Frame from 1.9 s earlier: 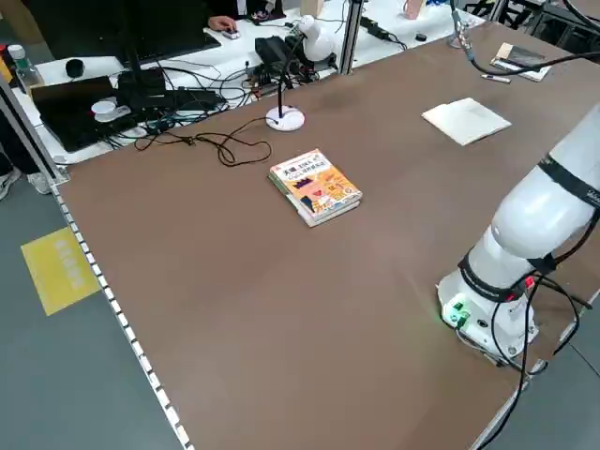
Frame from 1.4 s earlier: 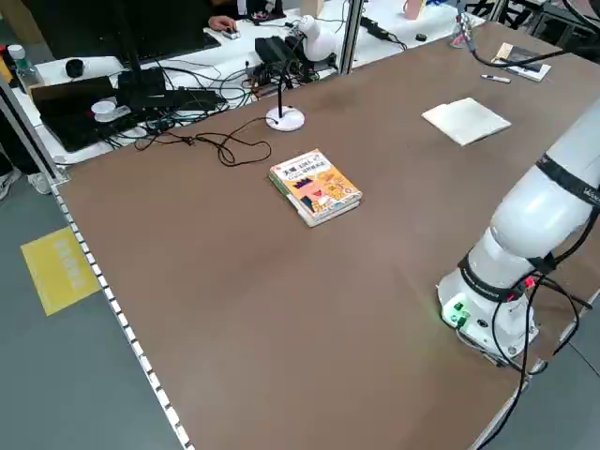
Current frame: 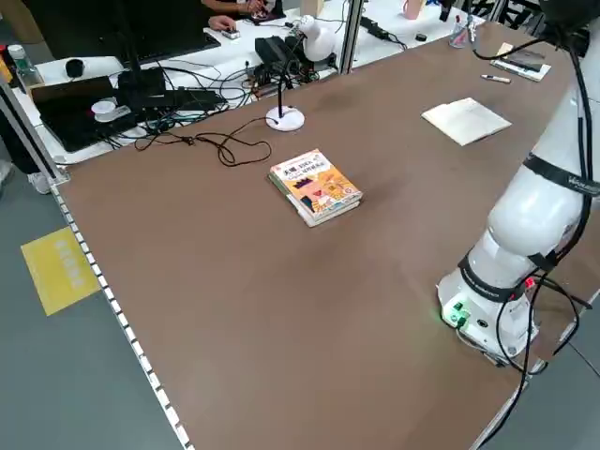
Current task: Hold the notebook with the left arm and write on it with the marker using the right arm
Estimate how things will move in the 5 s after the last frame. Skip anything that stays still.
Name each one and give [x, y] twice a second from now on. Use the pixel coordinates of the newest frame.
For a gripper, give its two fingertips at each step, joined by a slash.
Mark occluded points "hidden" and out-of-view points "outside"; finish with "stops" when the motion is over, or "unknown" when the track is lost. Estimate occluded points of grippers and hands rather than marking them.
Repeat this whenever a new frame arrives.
left gripper: [442, 20]/[445, 22] [448, 38]/[452, 40] [454, 57]/[459, 59] [455, 71]/[459, 73] [451, 81]/[456, 83] [448, 91]/[453, 94] [443, 97]/[448, 100] [441, 104]/[446, 107] [441, 112]/[444, 115] [437, 115]/[441, 118] [434, 118]/[437, 121]

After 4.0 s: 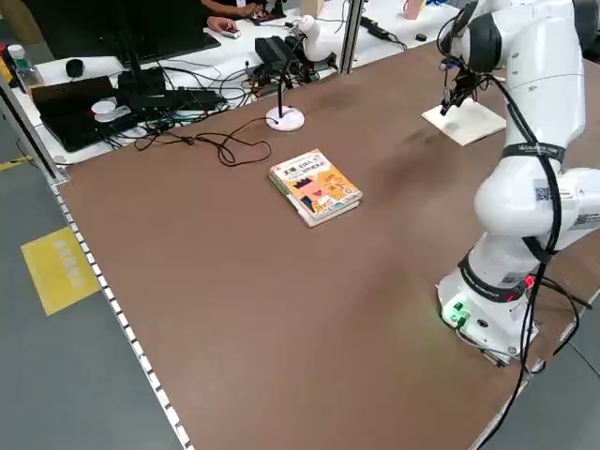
left gripper: [441, 112]/[444, 115] [437, 115]/[441, 118] [434, 118]/[437, 121] [430, 121]/[434, 124] [427, 123]/[431, 126] [423, 126]/[427, 128] stops

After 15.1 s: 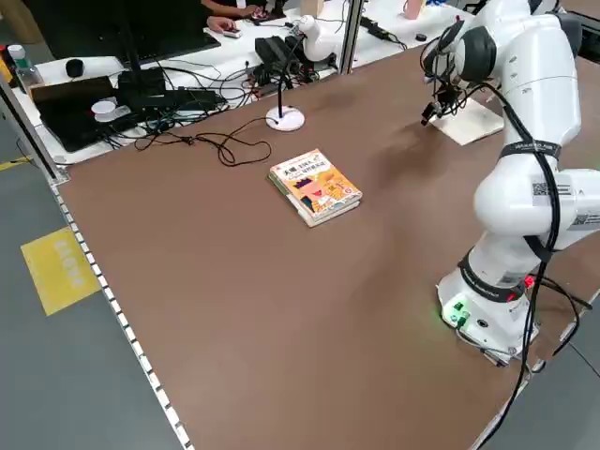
marker pen: [496, 94] [499, 101] [502, 105] [502, 106] [502, 106] [503, 106] [504, 108] stops
right gripper: [497, 90]/[501, 94] [500, 97]/[504, 101] [502, 101]/[506, 105] [503, 102]/[507, 106] [503, 102]/[507, 106] [504, 103]/[507, 106] [505, 104]/[509, 108] stops

